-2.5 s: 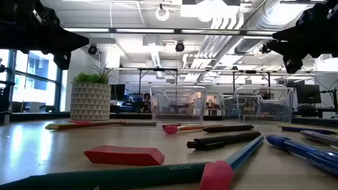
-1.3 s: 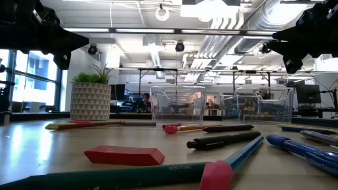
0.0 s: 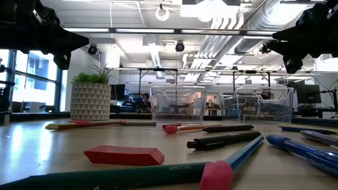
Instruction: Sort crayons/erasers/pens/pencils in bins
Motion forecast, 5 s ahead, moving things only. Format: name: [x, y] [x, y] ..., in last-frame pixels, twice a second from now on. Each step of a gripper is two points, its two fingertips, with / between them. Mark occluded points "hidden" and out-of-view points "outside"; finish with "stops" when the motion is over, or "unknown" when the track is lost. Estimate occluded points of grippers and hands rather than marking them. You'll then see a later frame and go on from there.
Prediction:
robot's right gripper: [272, 38]/[267, 46] [272, 38]/[267, 46] [272, 38]/[267, 46] [272, 38]/[267, 46] [265, 37]/[263, 46] [266, 22]/[264, 31] [267, 17]/[268, 26] [261, 35]/[264, 43] [260, 55]/[265, 64] [265, 55]/[272, 61] [291, 77]/[299, 80]

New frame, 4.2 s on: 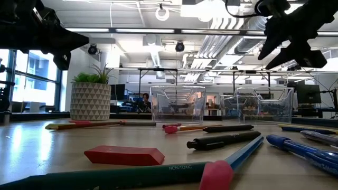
robot's right gripper: [259, 60]/[265, 68] [277, 59]/[284, 63] [295, 87]/[303, 89] [301, 102]/[309, 103] [306, 114]/[314, 113] [321, 120]/[329, 119] [319, 121]/[328, 120] [324, 130]/[334, 130] [335, 138]/outside outside outside

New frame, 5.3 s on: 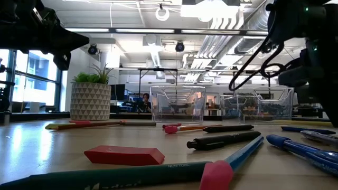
yellow pencil: [313, 123] [305, 109] [277, 92] [249, 74] [236, 66] [245, 70] [253, 75] [254, 86] [255, 96] [257, 105] [258, 110]
robot's left gripper: [91, 42]/[91, 42] [91, 42]/[91, 42] [91, 42]/[91, 42] [91, 42]/[91, 42] [91, 43]/[91, 43] [91, 43]/[91, 43] [91, 44]/[91, 44] [92, 32]/[92, 32] [97, 21]/[97, 21] [105, 40]/[105, 40] [95, 60]/[95, 60]
robot's right gripper: outside [320, 111]/[321, 111] [278, 84]/[279, 84] [241, 68]/[242, 68] [235, 67]/[236, 67] [247, 71]/[248, 71] [255, 77]/[255, 77] [261, 93]/[261, 93] [261, 104]/[262, 104] [262, 105]/[263, 105] [267, 113]/[268, 113]

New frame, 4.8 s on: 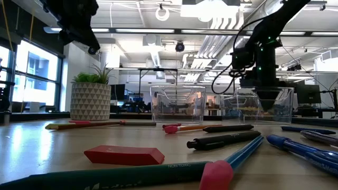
yellow pencil: [258, 109] [259, 111] [259, 112] [259, 112] [260, 120] stops
robot's left gripper: [100, 50]/[100, 50] [95, 69]/[95, 69] [92, 76]/[94, 75] [91, 77]/[95, 74] [91, 77]/[95, 74] [87, 82]/[90, 80] [85, 85]/[87, 82] [83, 102]/[83, 102] [83, 116]/[85, 115] [83, 119]/[85, 120] [82, 126]/[84, 127]
robot's right gripper: [266, 111]/[267, 111] [267, 113]/[267, 113] [268, 113]/[269, 113] [268, 113]/[269, 113] [267, 113]/[270, 113] [260, 102]/[264, 102] [256, 86]/[260, 87] [255, 80]/[259, 81] stops

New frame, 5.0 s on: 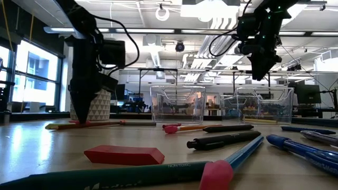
pink eraser: [80, 122] [80, 116] [81, 109] [72, 93] [45, 58] hidden hidden hidden hidden hidden hidden
robot's left gripper: [82, 126]/[84, 127] [82, 127]/[83, 127] [86, 119]/[87, 119] [76, 96]/[78, 95] [49, 64]/[50, 62] [5, 30]/[5, 26] outside outside outside outside outside

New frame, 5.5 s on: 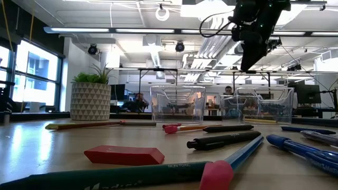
black pen: [228, 128] [228, 128] [228, 128] [228, 128] [228, 128] [228, 128] [228, 128] [230, 129] [234, 128] [239, 123] [241, 106]
robot's left gripper: outside [37, 31]/[43, 19] [77, 49]/[83, 43] [85, 56]/[91, 53] stops
robot's right gripper: [242, 69]/[244, 71] [240, 62]/[239, 65] [242, 52]/[238, 57] [234, 51]/[229, 55] [241, 77]/[229, 80] [234, 108]/[222, 108] [234, 127]/[222, 125] [233, 131]/[227, 130] [232, 131]/[231, 131] [240, 124]/[239, 124] [239, 104]/[239, 104]

